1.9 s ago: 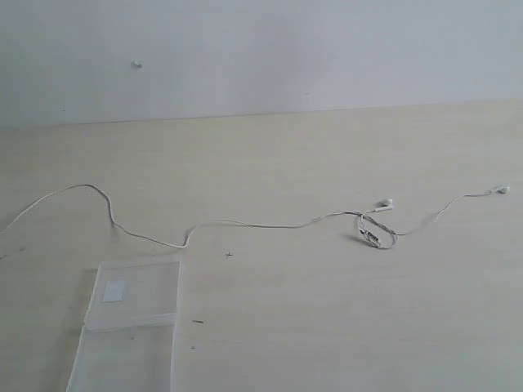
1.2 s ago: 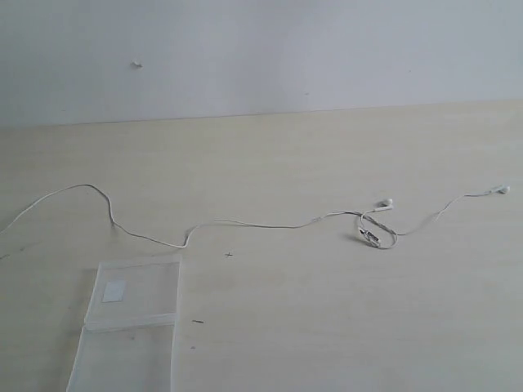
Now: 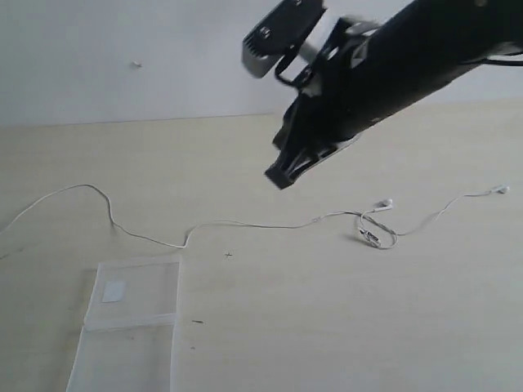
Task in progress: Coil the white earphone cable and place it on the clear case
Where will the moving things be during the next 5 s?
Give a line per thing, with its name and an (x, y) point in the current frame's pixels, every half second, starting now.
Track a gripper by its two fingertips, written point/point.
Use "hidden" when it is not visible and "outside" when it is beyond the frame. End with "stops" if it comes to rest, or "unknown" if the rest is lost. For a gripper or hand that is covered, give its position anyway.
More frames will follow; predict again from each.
white earphone cable: (261, 224) (261, 224) (261, 224) (261, 224) (261, 224) (261, 224) (261, 224) (261, 224) (259, 220) (261, 207) (291, 181)
robot's right gripper: (285, 143)/(285, 142) (177, 219)/(185, 200) (135, 246)/(150, 214) (155, 254)/(165, 223) (153, 257)/(163, 226) (153, 250)/(163, 220) (143, 243)/(155, 214) (156, 246)/(166, 217) (163, 230)/(163, 229) (146, 141)/(146, 140) outside

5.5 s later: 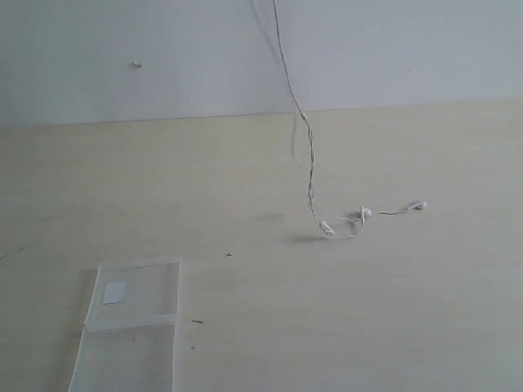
white earphone cable: (320, 155) (316, 151) (311, 148) (299, 151) (295, 149) (292, 145) (293, 136) (300, 126) (303, 122) (293, 127) (283, 131)
robot's left gripper: outside outside outside outside outside outside outside outside outside outside (51, 111)/(53, 112)

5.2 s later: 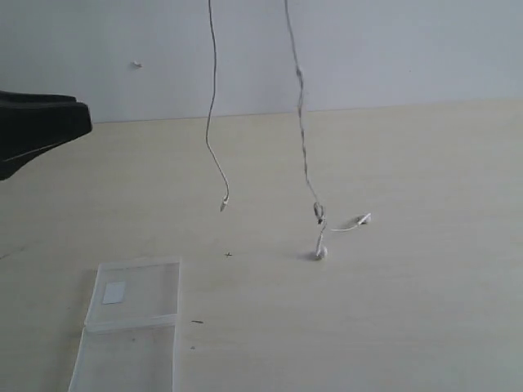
white earphone cable: (279, 132) (253, 147) (252, 136) (254, 141) (257, 144) (261, 145) (260, 144) (258, 142) (260, 143) (262, 143) (258, 138)
robot's left gripper: (80, 93)/(97, 103) (140, 111)/(173, 135) (146, 63)/(190, 89) (147, 45)/(194, 70) (188, 28)/(234, 55) (215, 18)/(270, 44) (234, 28)/(275, 42) (234, 36)/(276, 50) (252, 52)/(255, 53) (251, 52)/(253, 53) (243, 12)/(246, 13)

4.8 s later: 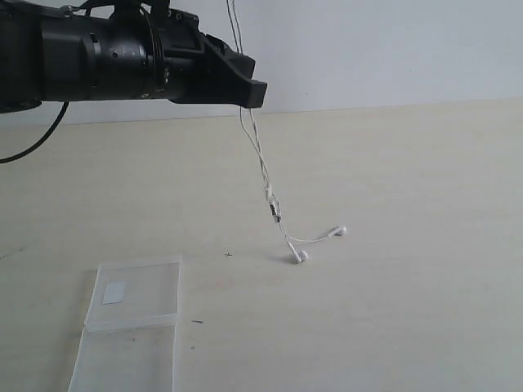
white earphone cable: (263, 144) (250, 129) (265, 124) (266, 117) (258, 119) (276, 118) (282, 117) (295, 106) (288, 96) (295, 78) (283, 74)
robot's left gripper: (246, 33)/(249, 34) (238, 8)/(241, 9) outside outside outside outside outside outside outside outside outside
robot's right gripper: outside outside outside outside outside outside outside outside outside outside (517, 152)/(517, 151)

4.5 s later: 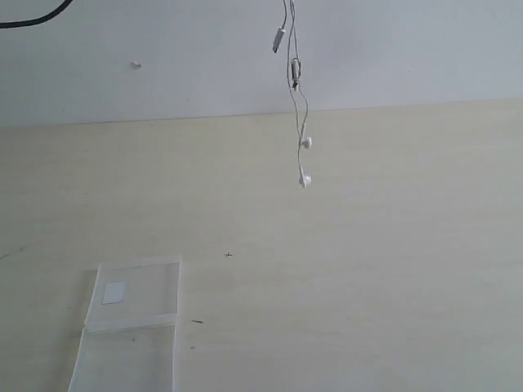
white earphone cable: (295, 78) (283, 74) (270, 71) (264, 74) (260, 82) (257, 90) (272, 78) (251, 77) (268, 75) (249, 78) (280, 84)
robot's right gripper: outside (517, 152)/(517, 151) (366, 207)/(367, 207) (278, 219)/(278, 219) (257, 212)/(258, 212) (259, 199)/(259, 199) (242, 218)/(281, 203) (257, 252)/(299, 235) (280, 162)/(329, 145) (255, 41)/(325, 30) (237, 48)/(306, 34)

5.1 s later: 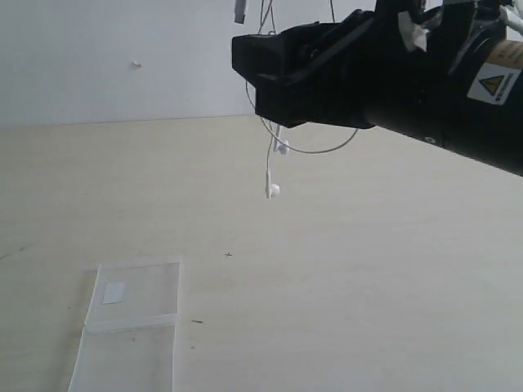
white earphone cable: (286, 86) (274, 82) (263, 80) (267, 79) (265, 81) (260, 83) (255, 76) (261, 74) (271, 76) (299, 86) (274, 82)
robot's right gripper: (232, 53)/(301, 39) (230, 35)/(300, 22) (233, 25)/(310, 6) (227, 10)/outside (206, 7)/outside outside outside outside outside outside outside

